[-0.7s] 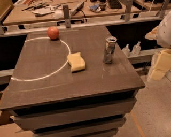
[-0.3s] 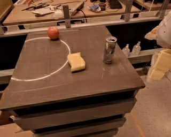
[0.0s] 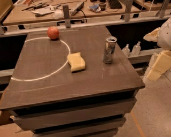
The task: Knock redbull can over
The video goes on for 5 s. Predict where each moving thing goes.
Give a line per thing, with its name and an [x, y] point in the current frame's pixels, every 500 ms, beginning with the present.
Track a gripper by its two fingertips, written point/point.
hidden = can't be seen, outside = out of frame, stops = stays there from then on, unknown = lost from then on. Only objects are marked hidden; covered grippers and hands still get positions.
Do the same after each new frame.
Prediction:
silver and blue Red Bull can: [110, 50] [110, 50] [110, 50] [110, 50] [110, 50] [110, 50] [110, 50] [106, 51] [109, 43] [112, 34] [111, 30]
robot gripper with yellow fingers: [146, 81]/[144, 38] [133, 73]/[142, 37] [120, 64]/[137, 37] [109, 56]/[130, 38] [102, 51]/[123, 37] [97, 50]/[118, 36] [92, 55]/[107, 43] [94, 53]/[103, 44] [98, 45]/[105, 38] [102, 37]/[108, 28] [101, 35]/[107, 24]

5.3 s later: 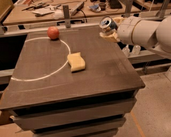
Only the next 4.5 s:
silver and blue Red Bull can: [110, 28] [107, 30] [102, 33] [95, 42] [92, 49] [93, 51] [93, 56] [93, 60] stops
robot gripper with yellow fingers: [100, 34]/[106, 23] [98, 37]/[103, 25] [94, 43]/[97, 30] [90, 53]/[87, 41] [91, 61]/[84, 50] [93, 63]/[84, 52] [101, 68]/[82, 48] [108, 73]/[81, 43] [108, 73]/[84, 40] [110, 64]/[91, 28]

